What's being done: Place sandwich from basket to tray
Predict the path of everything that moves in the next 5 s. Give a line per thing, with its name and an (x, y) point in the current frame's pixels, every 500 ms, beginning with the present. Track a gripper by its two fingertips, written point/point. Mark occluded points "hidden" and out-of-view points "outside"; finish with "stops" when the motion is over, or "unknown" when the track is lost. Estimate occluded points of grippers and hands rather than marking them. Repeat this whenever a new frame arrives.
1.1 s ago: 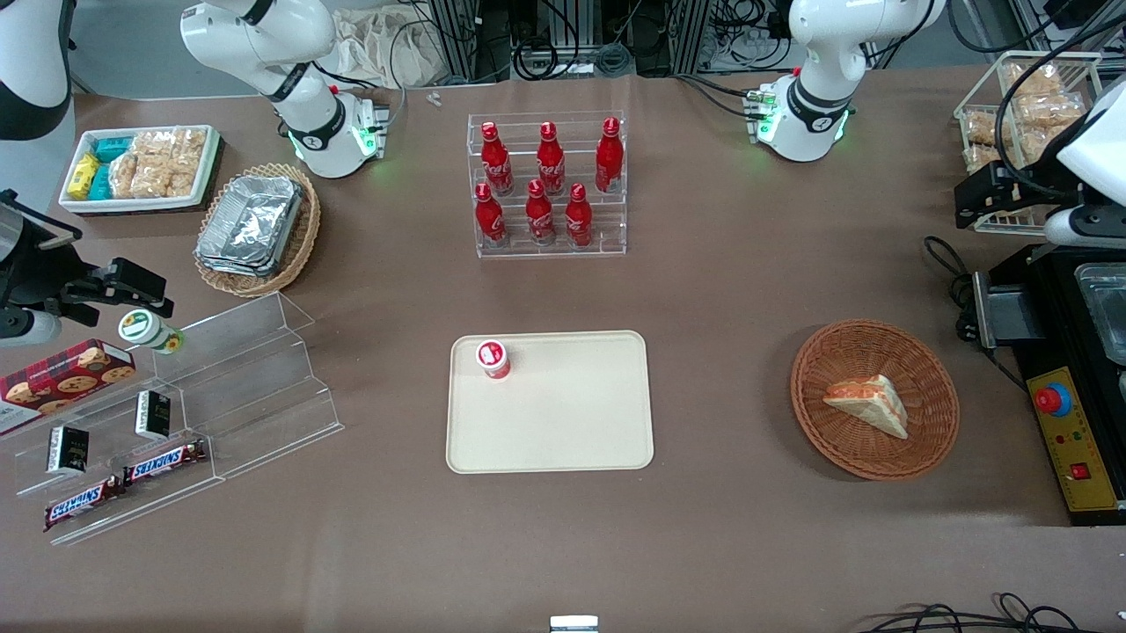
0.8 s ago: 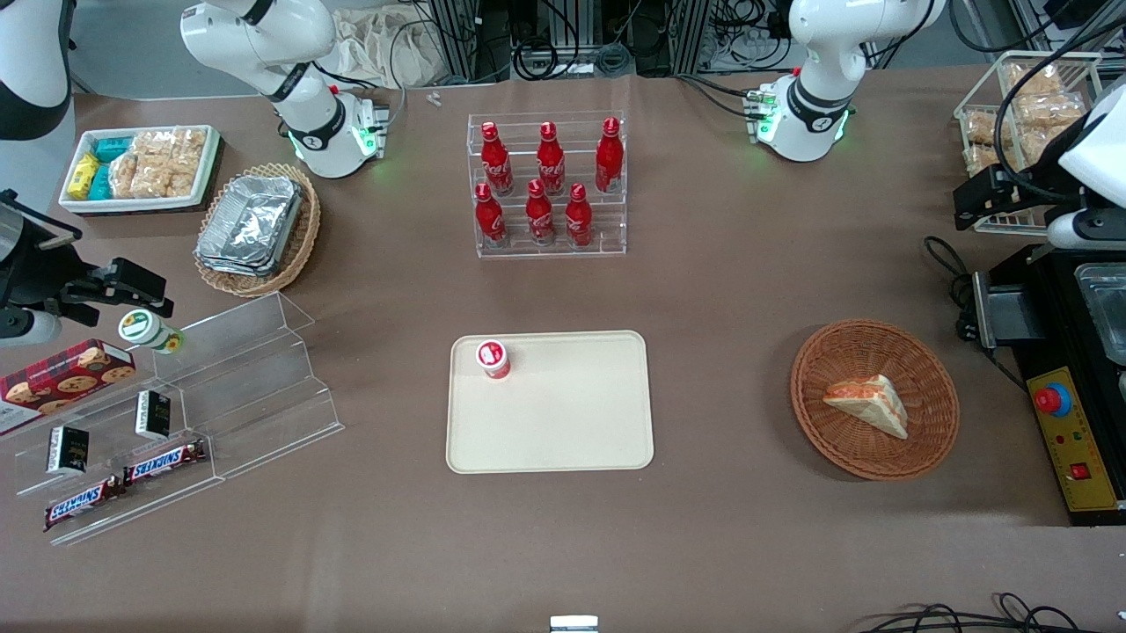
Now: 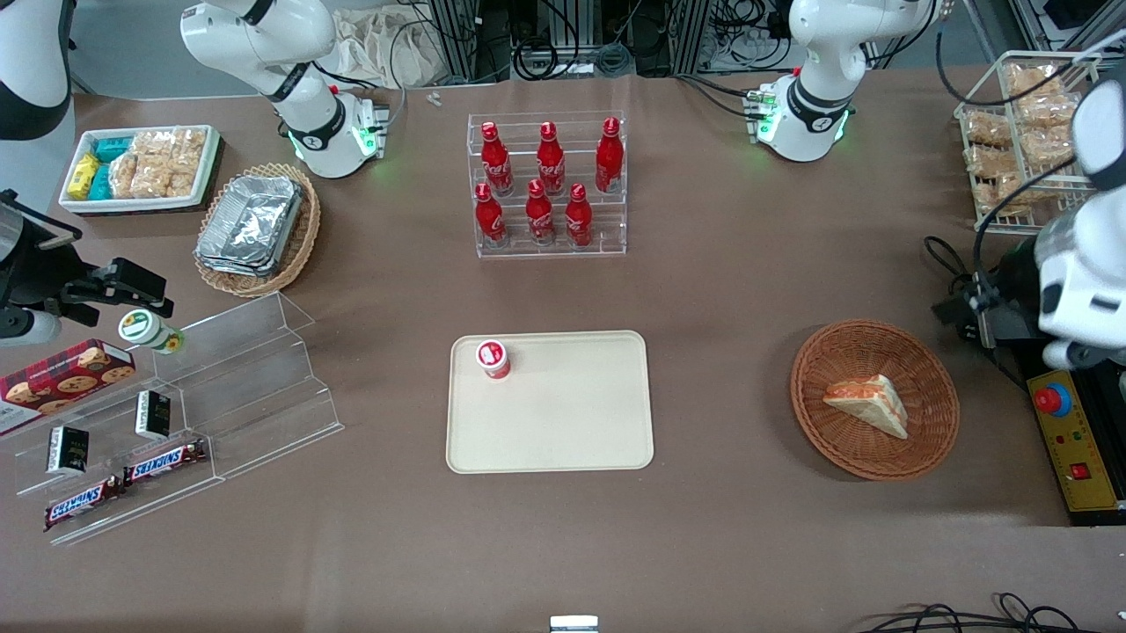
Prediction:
wrapped triangular sandwich: (871, 404) (871, 404) (871, 404) (878, 401) (886, 397) (882, 386) (828, 345) (738, 364) (647, 384) (629, 398) (628, 401)
gripper: (939, 317)/(996, 287) (898, 390)/(927, 345) (874, 413)/(894, 367) (872, 418)/(889, 372) (867, 413)/(878, 384) (898, 386)/(908, 371) (825, 328)/(837, 325) (691, 326)/(704, 328) (635, 362)/(645, 363) (621, 385)/(636, 386) (623, 407)/(675, 404)

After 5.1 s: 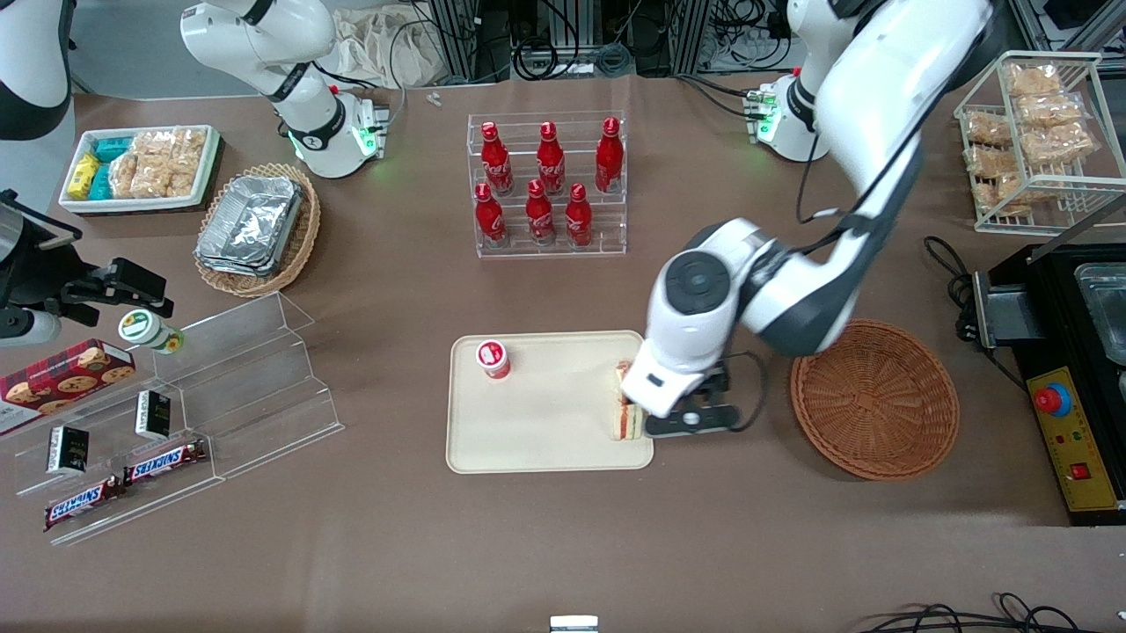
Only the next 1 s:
gripper: (642, 408)/(697, 401) (738, 361)/(804, 359) (871, 285)/(947, 287)

